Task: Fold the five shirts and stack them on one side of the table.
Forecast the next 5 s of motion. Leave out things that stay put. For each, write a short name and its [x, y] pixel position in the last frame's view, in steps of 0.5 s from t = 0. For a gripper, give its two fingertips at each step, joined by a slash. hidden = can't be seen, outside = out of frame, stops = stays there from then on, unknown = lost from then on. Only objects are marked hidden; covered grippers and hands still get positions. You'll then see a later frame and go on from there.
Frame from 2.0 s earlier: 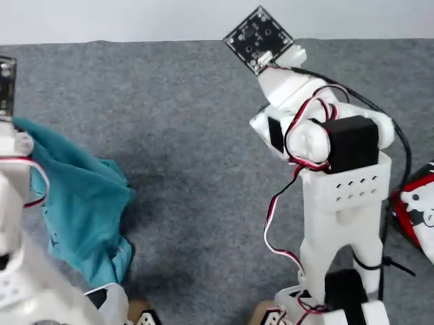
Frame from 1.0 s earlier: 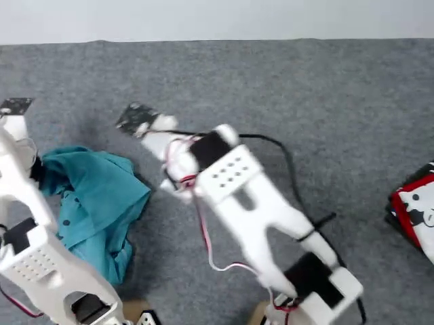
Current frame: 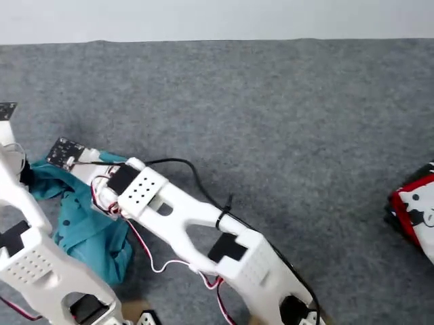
teal shirt: [92, 210] [91, 211] [104, 193] [128, 162] [122, 163] [116, 192] [125, 210] [119, 217] [113, 221] [112, 222] [125, 209]
left gripper: [28, 169]/[33, 176] [28, 169]/[33, 176] [31, 150]/[36, 156] [36, 118]/[41, 123] [26, 106]/[33, 112] [36, 129]/[43, 137] [57, 184]/[62, 191] [43, 209]/[47, 215] [24, 214]/[28, 221] [24, 214]/[28, 221] [14, 210]/[22, 220]
right gripper: [102, 196]/[117, 181] [107, 192]/[115, 185] [130, 162]/[136, 157] [166, 113]/[172, 108] [232, 86]/[240, 79] [263, 108]/[276, 98] [233, 159]/[251, 146] [191, 188]/[209, 173] [139, 202]/[155, 186] [132, 205]/[142, 195] [162, 182]/[168, 177]

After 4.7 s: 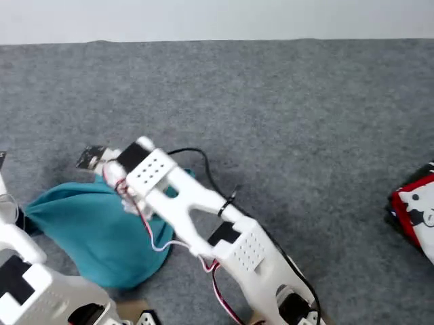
teal shirt: [112, 223] [134, 200] [163, 176] [180, 171] [180, 171] [180, 171] [180, 171] [180, 171] [180, 171] [182, 170] [184, 169]
left gripper: [24, 213]/[28, 221] [7, 208]/[19, 220] [1, 220]/[20, 234] [10, 240]/[37, 247] [12, 237]/[41, 246] [15, 234]/[43, 244] [16, 234]/[44, 244] [16, 234]/[44, 244] [17, 234]/[44, 244] [29, 230]/[54, 241] [47, 223]/[70, 237]
right gripper: [134, 207]/[140, 201] [180, 165]/[186, 162] [216, 129]/[221, 125] [240, 121]/[248, 116] [218, 127]/[237, 118] [192, 217]/[210, 203] [182, 226]/[200, 213] [183, 227]/[198, 216] [188, 223]/[197, 216] [203, 207]/[209, 203] [225, 183]/[231, 179]

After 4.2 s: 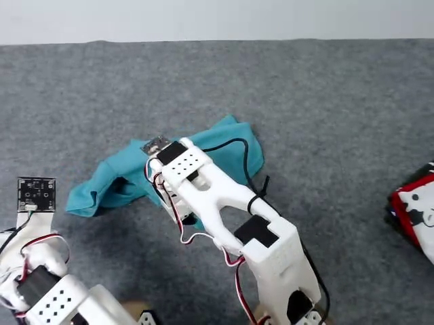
teal shirt: [180, 171] [182, 170] [184, 169] [186, 168] [188, 169] [188, 170] [188, 170] [187, 158] [173, 142] [172, 170] [176, 173]
left gripper: [18, 234]/[45, 244] [36, 227]/[61, 240] [55, 220]/[77, 236] [73, 213]/[93, 232] [110, 218]/[126, 237] [112, 218]/[123, 238] [115, 213]/[121, 222] [104, 162]/[108, 169] [46, 81]/[58, 95] outside outside
right gripper: [190, 221]/[195, 217] [212, 198]/[217, 193] [234, 174]/[240, 170] [256, 150]/[262, 146] [260, 158]/[266, 154] [261, 162]/[266, 158] [261, 163]/[267, 159] [272, 141]/[278, 137] [311, 127]/[322, 119] [358, 125]/[375, 112] [388, 115]/[410, 95]

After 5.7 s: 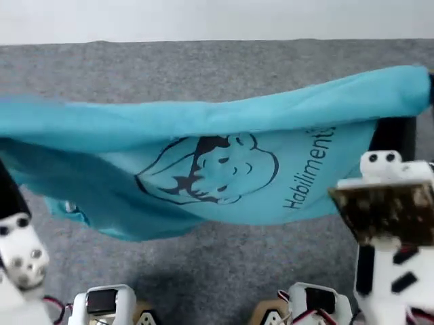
teal shirt: [186, 159] [186, 173] [194, 170] [202, 166] [206, 170] [210, 175] [213, 180] [216, 186] [217, 190] stops
left gripper: outside [14, 91]/[31, 107] [67, 92]/[78, 103] [120, 93]/[126, 99] [138, 107]/[143, 112] [148, 123]/[152, 128] [157, 140]/[161, 145] [160, 170]/[164, 175] [160, 191]/[164, 202] [154, 186]/[159, 200] [146, 169]/[153, 182]
right gripper: [403, 102]/[429, 77] [329, 105]/[339, 98] [310, 91]/[319, 86] [292, 77]/[298, 74] [292, 85]/[298, 81] [297, 97]/[303, 93] [302, 110]/[308, 106] [318, 117]/[324, 113] [321, 141]/[333, 134] [317, 154]/[332, 146] [312, 154]/[327, 147]

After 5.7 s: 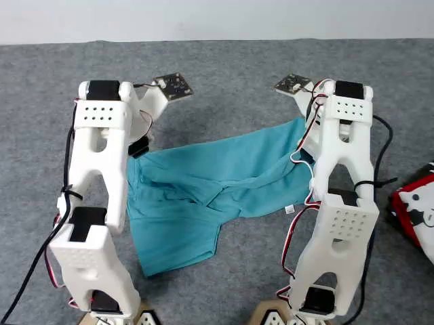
left gripper: [136, 145]/[144, 156] [137, 147]/[145, 157] [138, 148]/[145, 157] [143, 154]/[150, 161] [151, 161]/[156, 167] [155, 161]/[160, 166] [161, 158]/[165, 164] [161, 191]/[166, 197] [154, 218]/[159, 226] [150, 216]/[155, 226] [145, 214]/[151, 227]
right gripper: [304, 154]/[320, 148] [301, 156]/[317, 149] [298, 157]/[313, 151] [296, 158]/[309, 153] [295, 159]/[305, 154] [294, 159]/[302, 155] [294, 162]/[302, 158] [298, 170]/[304, 166] [306, 173]/[312, 169] [318, 166]/[325, 162] [331, 158]/[339, 154]

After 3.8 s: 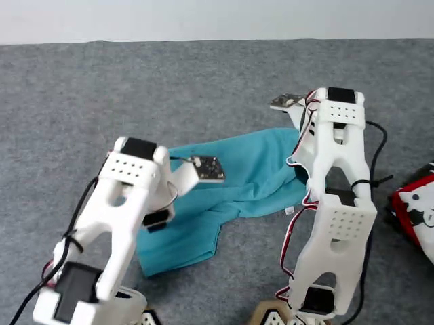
left gripper: [156, 219]/[161, 225] [151, 217]/[156, 226] [147, 215]/[152, 227] [144, 217]/[149, 230] [141, 221]/[148, 234] [139, 225]/[146, 239] [132, 218]/[142, 232] [123, 204]/[136, 218] [117, 196]/[132, 209] [117, 196]/[127, 203] [118, 196]/[125, 201]
right gripper: [300, 176]/[307, 172] [313, 169]/[320, 165] [326, 161]/[334, 157] [326, 165]/[335, 160] [317, 176]/[327, 170] [308, 187]/[320, 180] [307, 184]/[321, 178] [310, 174]/[327, 167] [310, 168]/[327, 161] [305, 162]/[316, 157] [300, 140]/[306, 137]

